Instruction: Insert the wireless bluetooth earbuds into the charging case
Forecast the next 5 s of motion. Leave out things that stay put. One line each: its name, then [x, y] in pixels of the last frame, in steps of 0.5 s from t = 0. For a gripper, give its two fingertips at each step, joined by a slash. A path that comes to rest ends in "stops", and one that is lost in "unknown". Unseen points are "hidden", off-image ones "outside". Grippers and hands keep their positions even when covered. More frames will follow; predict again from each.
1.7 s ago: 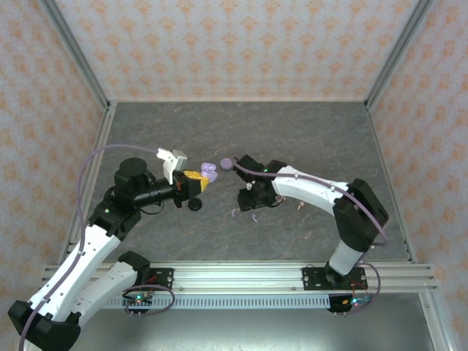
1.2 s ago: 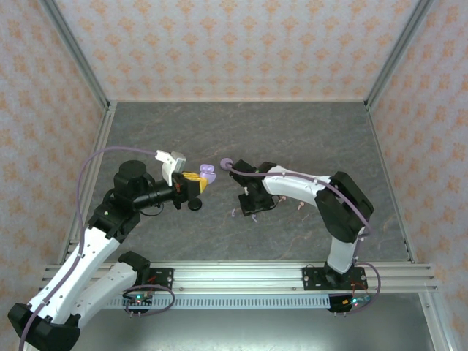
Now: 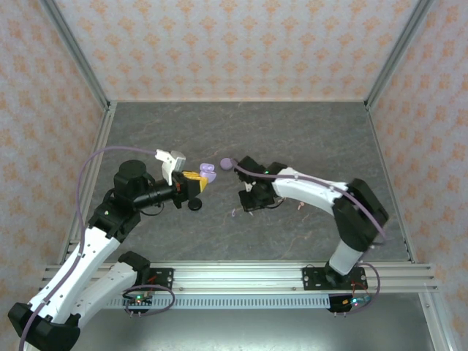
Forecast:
open purple charging case: [208, 173] [214, 156] [218, 146] [220, 148] [221, 149] [221, 150] [221, 150] stops
purple earbud: [250, 212] [235, 170] [224, 144] [221, 143] [222, 146] [223, 145] [223, 145] [224, 147] [226, 149] stops
robot's left gripper: [204, 178]/[206, 180] [210, 157]/[211, 159] [216, 153]/[218, 155] [217, 153]/[218, 155] [218, 155]/[219, 156] [218, 155]/[219, 156] stops
robot's right gripper: [248, 207]/[252, 206] [237, 150]/[241, 150] [229, 137]/[232, 136] [222, 137]/[225, 136] [226, 140]/[229, 140] [227, 142]/[230, 141] [227, 145]/[230, 144] [227, 146]/[229, 145] [230, 148]/[232, 148] [231, 149]/[234, 148] [233, 150]/[235, 149]

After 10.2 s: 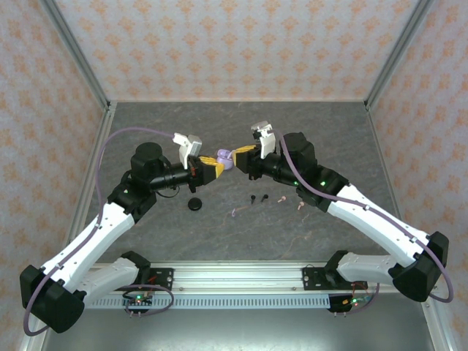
robot's right gripper: [234, 154]/[237, 152] [233, 153]/[236, 152] [231, 157]/[234, 155] [233, 157]/[236, 155] [237, 153]/[240, 151] [245, 153]/[248, 151] [237, 155]/[240, 152] [234, 154]/[237, 151] [237, 157]/[240, 154] [235, 159]/[238, 156] [233, 159]/[236, 156]

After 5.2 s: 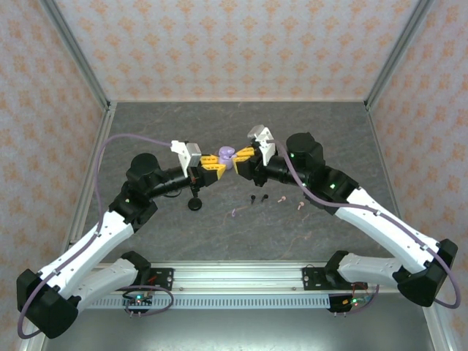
open purple charging case: [227, 156] [227, 154] [227, 152] [220, 149] [203, 154] [193, 166] [196, 167] stops
purple earbud: [231, 157] [231, 155] [230, 153] [223, 150] [206, 155] [196, 166] [199, 167] stops
purple earbud: [233, 213] [233, 213] [233, 213] [233, 213] [233, 213] [233, 213] hidden hidden hidden [242, 206] [242, 207]
robot's left gripper: [223, 162]/[224, 165] [225, 162]/[226, 164] [224, 159]/[225, 161] [219, 152]/[221, 154] [200, 162]/[202, 164] [192, 174]/[194, 176] [194, 174]/[196, 176] stops
robot's right gripper: [233, 161]/[236, 156] [231, 161]/[241, 148] [243, 149]/[262, 133] [244, 153]/[266, 145] [237, 187]/[260, 185] [225, 210]/[243, 205] [233, 213]/[247, 208] [243, 213]/[255, 208] [247, 207]/[259, 203] [238, 203]/[250, 200] [238, 205]/[243, 204]

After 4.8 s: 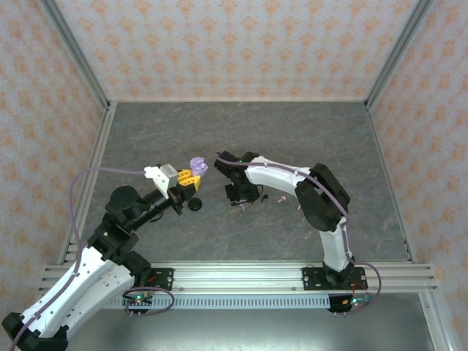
open purple charging case: [198, 167] [197, 167] [200, 163] [211, 151] [218, 147] stops
purple earbud: [201, 167] [200, 167] [203, 163] [214, 151] hidden hidden hidden hidden hidden hidden [221, 148]
purple earbud: [242, 206] [242, 208] [244, 195] hidden hidden hidden hidden hidden hidden hidden [226, 149]
robot's left gripper: [197, 174]/[199, 176] [196, 174]/[198, 176] [199, 170]/[201, 172] [211, 156]/[213, 158] [217, 153]/[219, 155] stops
robot's right gripper: [237, 203]/[244, 202] [238, 205]/[243, 204] [239, 188]/[243, 188] [245, 136]/[250, 135] [220, 140]/[224, 138] [218, 140]/[222, 138] [218, 142]/[222, 140] [218, 144]/[222, 142] [219, 147]/[223, 145] [216, 148]/[225, 144] [230, 135]/[245, 132]

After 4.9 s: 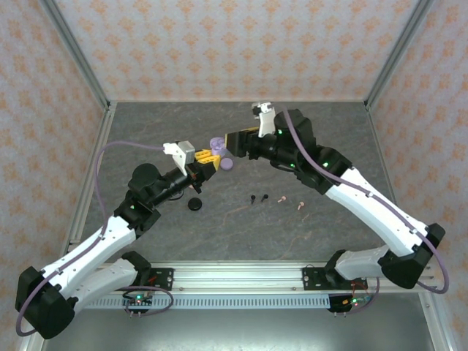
open purple charging case: [218, 147] [218, 147] [215, 148] [208, 155] [207, 157] [206, 157] [206, 158] [208, 157] [215, 159] [223, 162] [224, 163]
purple earbud: [221, 148] [221, 147] [218, 148] [212, 154] [210, 156] [210, 157] [210, 157] [211, 157] [219, 159] [227, 162] [227, 163]
purple earbud: [223, 145] [248, 176] [250, 172] [249, 171] [249, 171] [249, 171] [249, 171] hidden hidden hidden hidden
robot's left gripper: [217, 154]/[218, 156] [216, 153]/[218, 155] [213, 155]/[215, 157] [207, 161]/[209, 163] [204, 163]/[206, 165] [205, 165]/[207, 166] [205, 165]/[207, 166] [205, 165]/[207, 166] [212, 164]/[214, 166] [222, 167]/[223, 169] [223, 168]/[224, 170]
robot's right gripper: [226, 137]/[241, 133] [228, 141]/[242, 138] [231, 143]/[247, 140] [253, 152]/[268, 153] [248, 166]/[258, 167] [246, 166]/[254, 167] [248, 169]/[254, 170] [252, 171]/[256, 171] [257, 149]/[261, 149] [239, 151]/[243, 149] [227, 153]/[231, 151]

